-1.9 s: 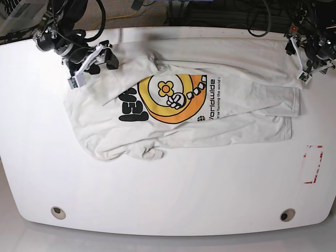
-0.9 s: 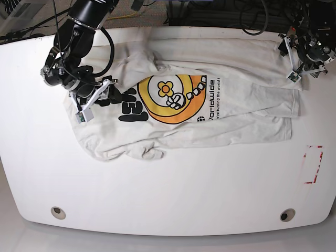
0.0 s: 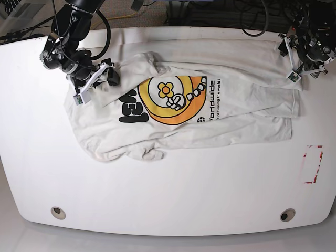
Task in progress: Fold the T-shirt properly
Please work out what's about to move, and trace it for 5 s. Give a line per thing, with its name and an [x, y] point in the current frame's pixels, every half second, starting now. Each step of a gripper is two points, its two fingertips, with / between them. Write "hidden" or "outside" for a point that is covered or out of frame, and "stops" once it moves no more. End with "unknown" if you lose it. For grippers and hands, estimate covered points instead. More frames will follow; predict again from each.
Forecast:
robot's left gripper: [299, 69]/[283, 57] [299, 70]/[283, 58] [298, 70]/[283, 57] [298, 71]/[283, 58] [295, 79]/[279, 66] [307, 86]/[290, 74] [326, 106]/[308, 97] [329, 133]/[305, 132] [305, 139]/[281, 140] [300, 136]/[279, 139] [276, 142]/[274, 142]
robot's right gripper: [115, 84]/[103, 86] [107, 93]/[107, 93] [115, 116]/[111, 117] [99, 124]/[86, 127] [80, 131]/[68, 132] [89, 159]/[78, 158] [98, 155]/[87, 154] [100, 153]/[100, 153] stops

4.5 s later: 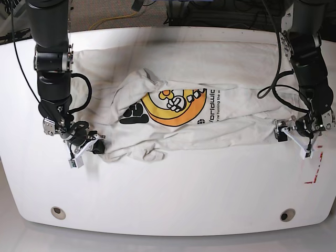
white printed T-shirt: [178, 97] [181, 99] [183, 102] [188, 111] [192, 103] [188, 87] [188, 81] stops
robot's left gripper: [300, 136]/[279, 139] [276, 142]/[274, 142] [286, 157]/[285, 157] [294, 164]/[293, 164] [305, 152]/[303, 152] [307, 112]/[306, 111] [304, 79]/[298, 75] [313, 94]/[296, 82] [297, 88]/[282, 75] [296, 83]/[281, 71] [295, 85]/[280, 73]
robot's right gripper: [102, 152]/[101, 152] [102, 152]/[101, 152] [101, 165]/[100, 166] [89, 175]/[88, 176] [84, 152]/[83, 152] [84, 131]/[83, 131] [90, 104]/[86, 105] [80, 110]/[61, 115] [102, 132]/[85, 138] [122, 125]/[106, 131] [119, 130]/[119, 131]

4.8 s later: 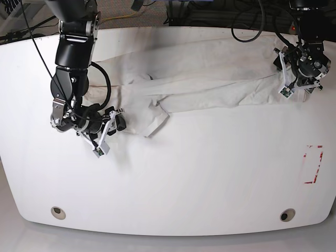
robot's left gripper: [295, 85]/[280, 73] [297, 93]/[282, 82] [297, 94]/[282, 83] [297, 93]/[282, 82] [297, 93]/[282, 82] [297, 94]/[282, 83] [298, 94]/[283, 83] [293, 111]/[277, 102] [320, 111]/[301, 107] [320, 85]/[302, 85] [304, 85]/[287, 86]
robot's right gripper: [123, 127]/[114, 131] [112, 131]/[112, 131] [115, 126]/[106, 130] [122, 131]/[105, 136] [116, 129]/[116, 129] [103, 121]/[103, 122] [92, 96]/[92, 96] [88, 93]/[69, 98] [121, 89]/[104, 93] [120, 87]/[104, 91] [120, 87]/[104, 91]

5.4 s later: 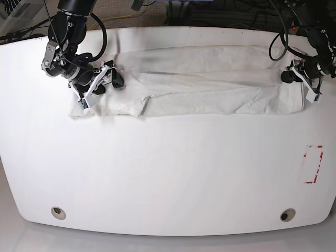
white printed T-shirt: [189, 82] [184, 84] [169, 87] [158, 86] [155, 85] [154, 84] [154, 84] [155, 85] [155, 89] [154, 96] [164, 102]
robot's left gripper: [287, 84]/[285, 84] [262, 99]/[260, 97] [206, 101]/[204, 99] [189, 102]/[176, 87] [221, 116]/[206, 102] [204, 89]/[192, 74] [241, 94]/[231, 83] [238, 89]/[228, 79] [241, 84]/[231, 75] [232, 94]/[221, 85] [220, 101]/[210, 93]
robot's right gripper: [120, 87]/[104, 91] [119, 88]/[103, 92] [119, 88]/[103, 92] [119, 88]/[103, 93] [119, 88]/[103, 92] [118, 98]/[101, 104] [69, 101]/[55, 98] [93, 94]/[81, 91] [97, 95]/[95, 94] [82, 107]/[80, 107] [121, 111]/[120, 112]

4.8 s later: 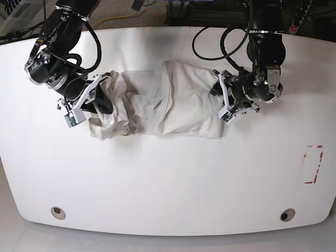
white printed T-shirt: [159, 101] [175, 102] [178, 103] [179, 103] [180, 103] [180, 103] [180, 103] [190, 102] [198, 101] [199, 100] [200, 103]
robot's left gripper: [222, 99]/[212, 91] [220, 101]/[209, 93] [220, 101]/[209, 93] [227, 105]/[216, 97] [263, 111]/[251, 104] [277, 97]/[265, 91] [277, 94]/[265, 88] [276, 91]/[264, 85] [277, 92]/[264, 85] [248, 122]/[237, 111] [227, 112]/[217, 101]
robot's right gripper: [107, 112]/[106, 113] [155, 112]/[153, 113] [184, 117]/[182, 118] [199, 119]/[182, 127] [186, 102]/[170, 112] [188, 88]/[170, 105] [182, 96]/[180, 98] [221, 100]/[219, 102] [237, 101]/[221, 119] [188, 126]/[171, 135] [164, 116]/[157, 118]

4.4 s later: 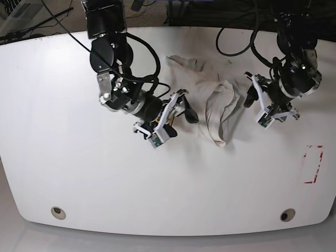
white printed T-shirt: [198, 100] [200, 103] [201, 105] [202, 108] [206, 109] [210, 111] [218, 114] [226, 116] [261, 113] [323, 101] [334, 93]
robot's left gripper: [261, 118]/[248, 109] [224, 117]/[214, 105] [241, 120]/[231, 111] [264, 144]/[253, 133] [203, 112]/[193, 99] [229, 104]/[220, 93] [261, 124]/[247, 113] [238, 125]/[215, 118] [277, 118]/[257, 115] [334, 102]/[316, 97] outside/[325, 116]
robot's right gripper: [198, 122]/[180, 133] [165, 117]/[159, 119] [160, 115]/[153, 117] [165, 123]/[158, 127] [149, 117]/[142, 120] [164, 100]/[157, 104] [193, 88]/[187, 92] [179, 95]/[173, 99] [172, 104]/[165, 108] [170, 105]/[163, 109] [165, 110]/[158, 115]

